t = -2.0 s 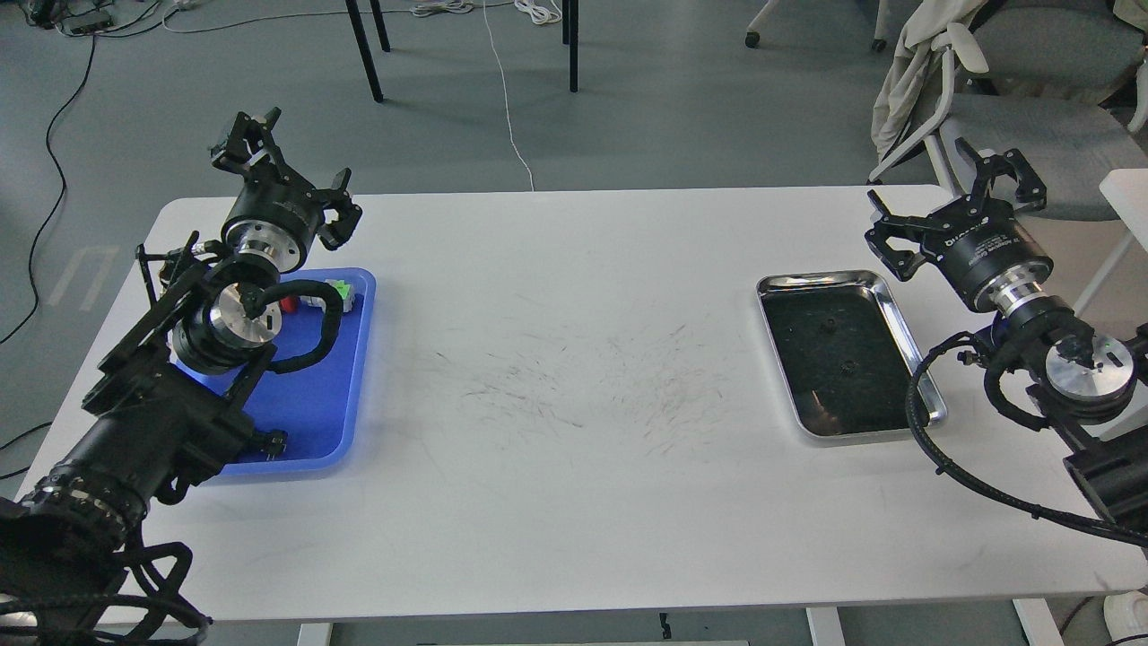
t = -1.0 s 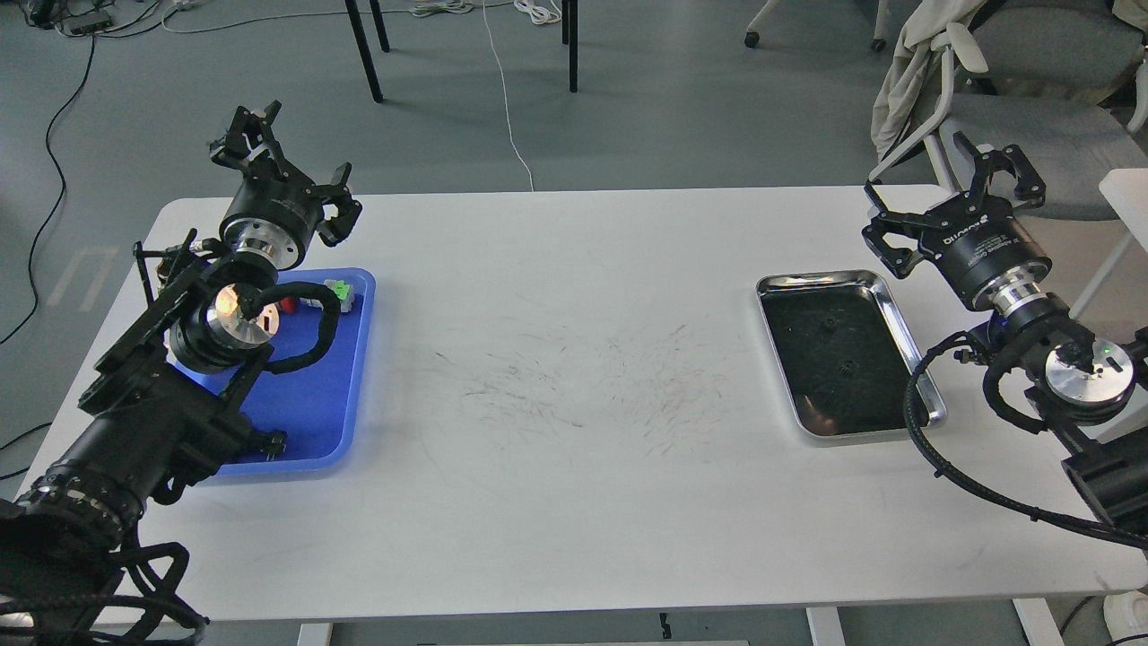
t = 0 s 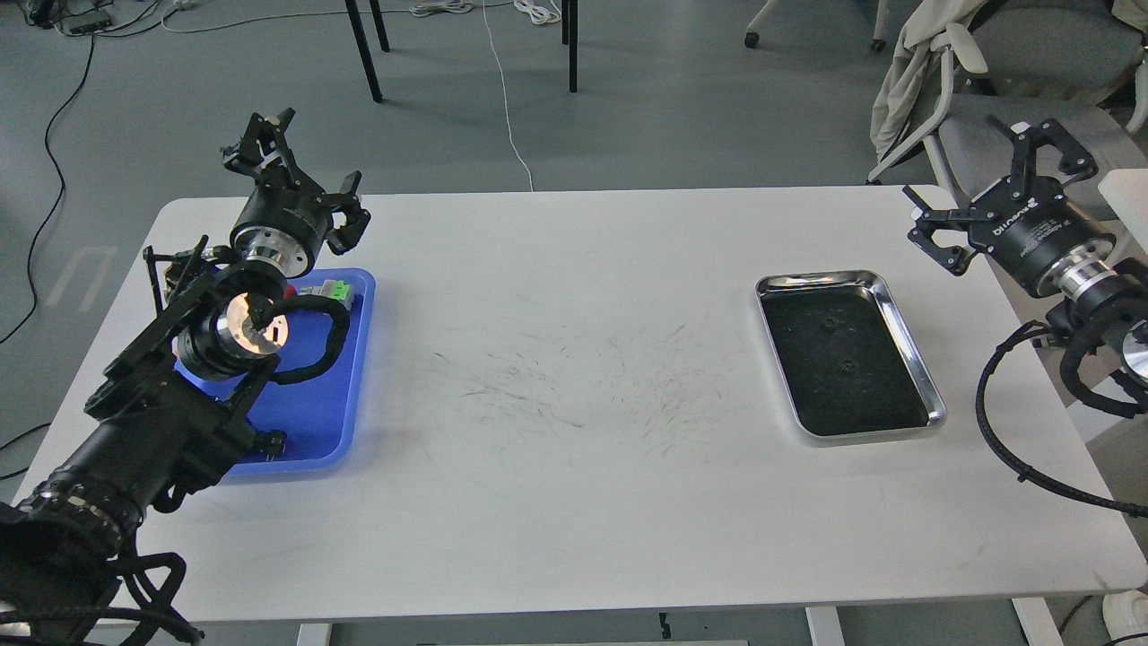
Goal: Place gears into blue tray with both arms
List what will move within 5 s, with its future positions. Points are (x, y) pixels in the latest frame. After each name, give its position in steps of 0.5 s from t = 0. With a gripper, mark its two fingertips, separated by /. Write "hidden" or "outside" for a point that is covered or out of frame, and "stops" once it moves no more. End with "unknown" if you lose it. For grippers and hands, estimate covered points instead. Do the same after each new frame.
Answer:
robot's left gripper: (293, 116)/(356, 172) (253, 121)/(314, 178) (266, 123)/(326, 180) (283, 128)/(342, 184) (295, 132)/(353, 188) (293, 126)/(351, 183) (292, 128)/(351, 184) (289, 130)/(347, 187) (287, 130)/(345, 187) (287, 123)/(345, 180) (284, 119)/(342, 177)
robot's right gripper: (992, 123)/(916, 188) (970, 82)/(962, 169) (960, 169)/(1035, 198) (880, 252)/(956, 256) (838, 304)/(910, 299) (810, 307)/(878, 304) (809, 324)/(866, 323) (816, 330)/(844, 329) (814, 317)/(815, 316) (646, 161)/(647, 161) (563, 239)/(564, 240)

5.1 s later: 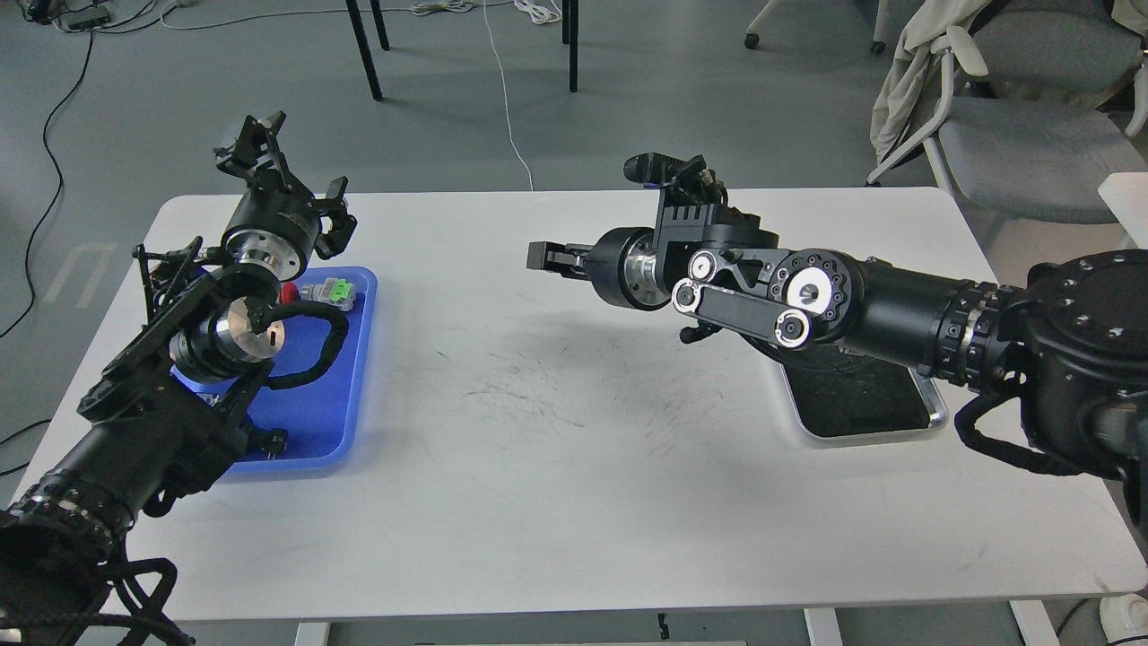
robot's left gripper: (283, 119)/(342, 177) (289, 124)/(347, 181) (284, 122)/(343, 179) (277, 117)/(336, 175) (256, 90)/(316, 152) (309, 85)/(321, 156) (510, 241)/(453, 239) (548, 386)/(494, 340) (558, 418)/(513, 381) (550, 417)/(530, 401) (549, 412)/(546, 409)
robot's right gripper: (557, 261)/(559, 262) (540, 384)/(542, 384) (517, 386)/(569, 396) (530, 262)/(585, 286) (582, 73)/(600, 146) (881, 76)/(808, 136) (1033, 162)/(942, 200) (1054, 176)/(962, 212) (1053, 176)/(961, 212) (1044, 175)/(953, 212) (1043, 177)/(952, 214)

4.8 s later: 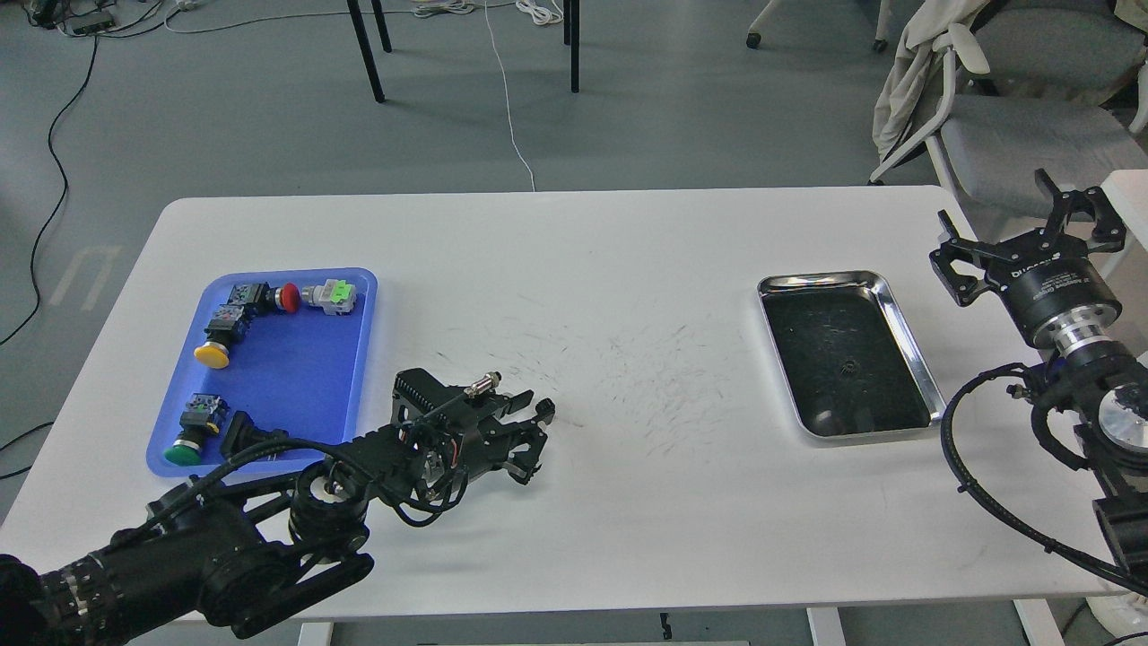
small black gear: (543, 409) (522, 356) hidden hidden hidden hidden hidden hidden hidden hidden hidden
robot's left gripper: (552, 416)/(540, 406) (536, 369)/(533, 366) (334, 262)/(330, 263) (281, 323)/(277, 328) (302, 340)/(292, 356) (287, 316)/(257, 370) (260, 304)/(228, 359) (278, 314)/(245, 366) (286, 337)/(274, 351) (295, 314)/(255, 363) (298, 315)/(258, 363)

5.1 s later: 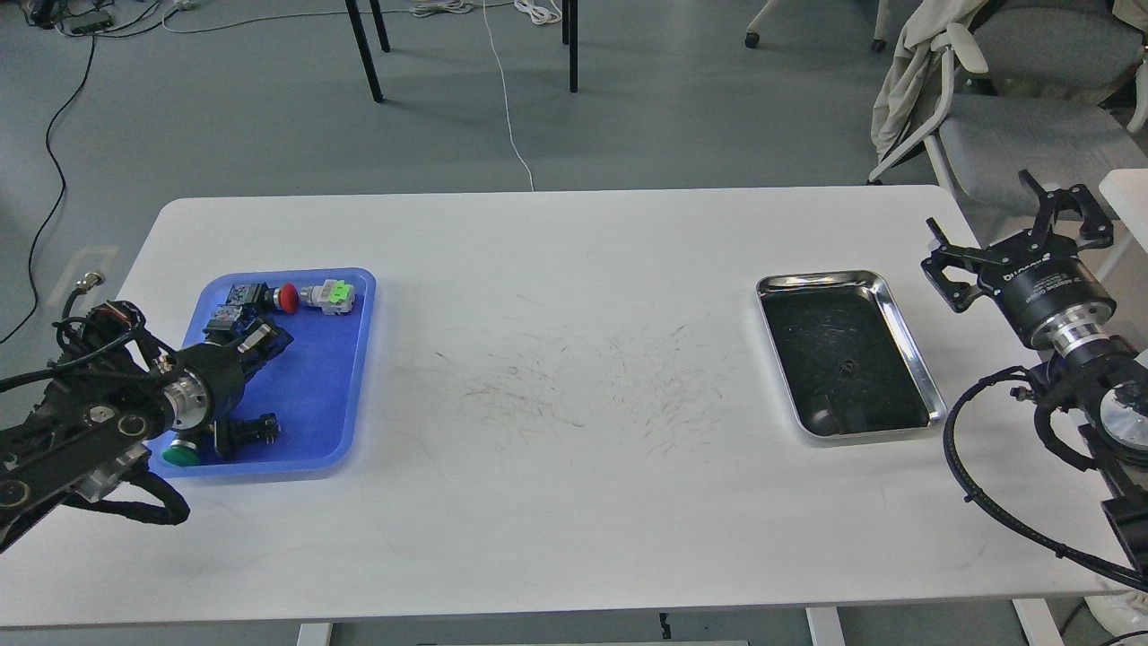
robot's left gripper: (298, 315)/(258, 363) (305, 314)/(265, 362) (295, 344)/(295, 344) (307, 330)/(260, 373) (300, 323)/(254, 368) (317, 290)/(273, 335) (495, 199)/(454, 244) (436, 114)/(434, 185) (356, 127)/(377, 197) (348, 125)/(370, 195) (357, 123)/(379, 192)
robot's right gripper: (1027, 177)/(940, 220) (1027, 176)/(940, 219) (1027, 176)/(940, 219) (1027, 176)/(940, 219) (1027, 176)/(940, 219) (1028, 176)/(941, 219) (1059, 166)/(969, 212) (1096, 114)/(998, 179) (908, 218)/(948, 273) (860, 321)/(929, 330) (835, 365)/(896, 370)

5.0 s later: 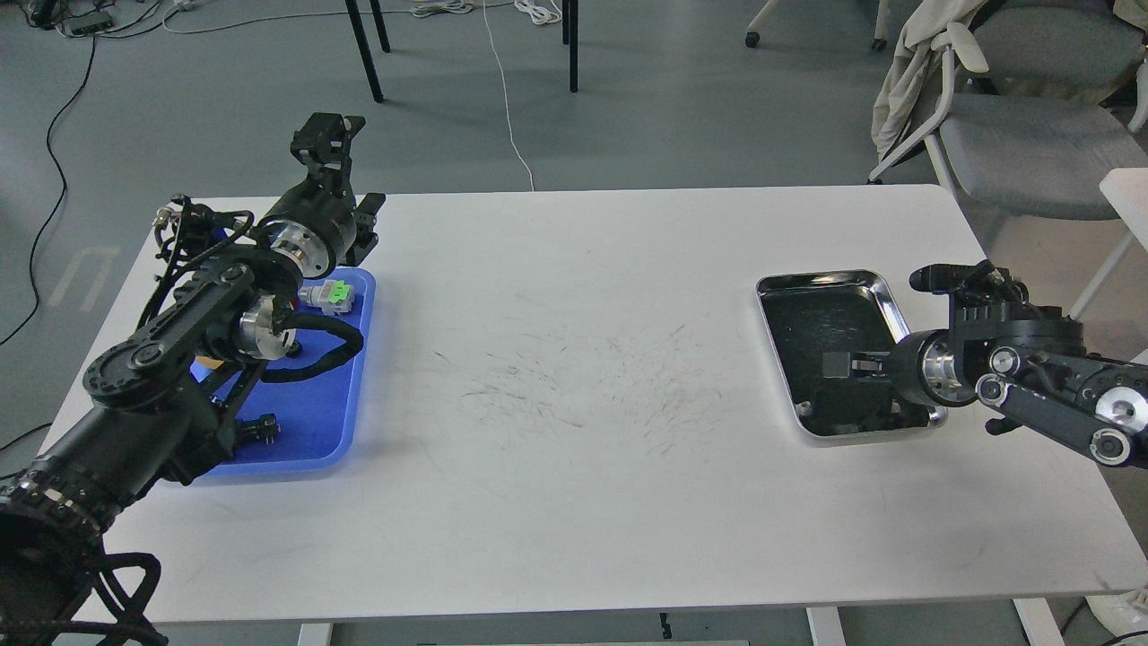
robot's right gripper: (834, 366)/(893, 370) (842, 369)/(871, 369) (849, 367)/(853, 367) (823, 270)/(824, 270) (771, 209)/(839, 213) (781, 298)/(846, 298) (784, 322)/(846, 317) (786, 342)/(846, 339) (783, 344)/(825, 341) (795, 347)/(811, 345) (793, 344)/(798, 344)

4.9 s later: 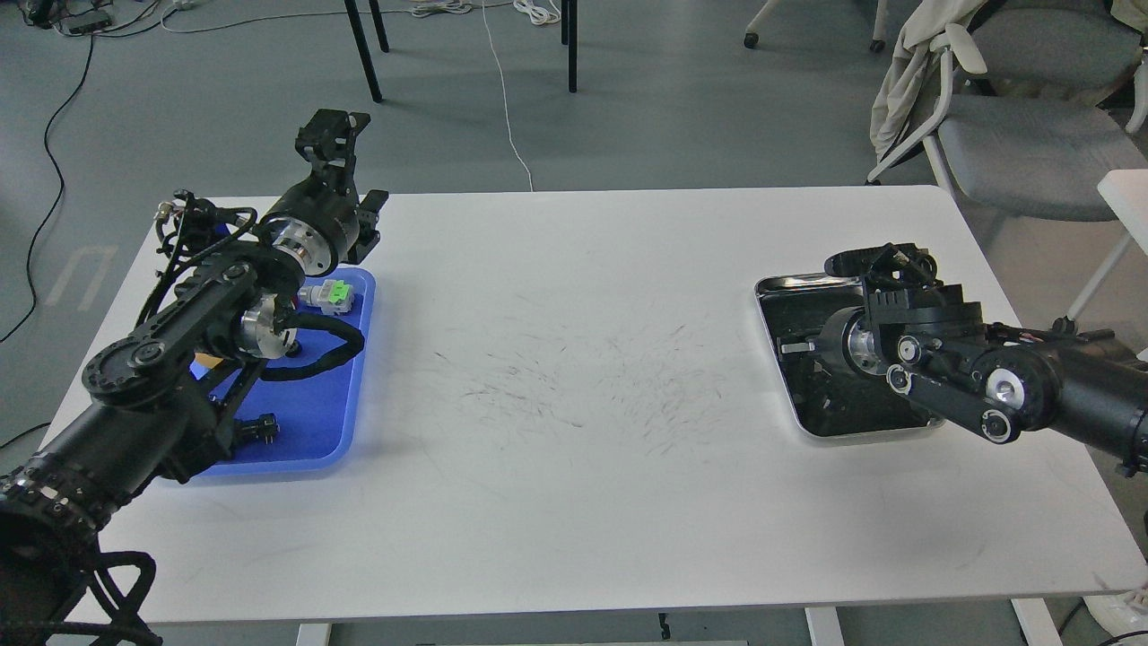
small black gear: hidden (768, 289) hidden hidden hidden (545, 393) (545, 393) (545, 393) (545, 393) hidden (545, 393)
robot's left gripper: (364, 118)/(384, 188) (361, 116)/(381, 186) (347, 116)/(367, 187) (345, 121)/(365, 191) (352, 122)/(371, 192) (340, 126)/(359, 195) (319, 123)/(339, 193) (318, 80)/(329, 155) (479, 184)/(431, 216) (566, 362)/(514, 313) (595, 427)/(554, 383)
robot's right gripper: (797, 347)/(802, 346) (796, 224)/(798, 224) (562, 229)/(564, 230) (564, 327)/(566, 327) (524, 394)/(534, 399) (536, 375)/(572, 394) (537, 273)/(576, 314) (632, 120)/(625, 193) (968, 149)/(894, 203) (1025, 211)/(946, 253) (1023, 217)/(945, 260)

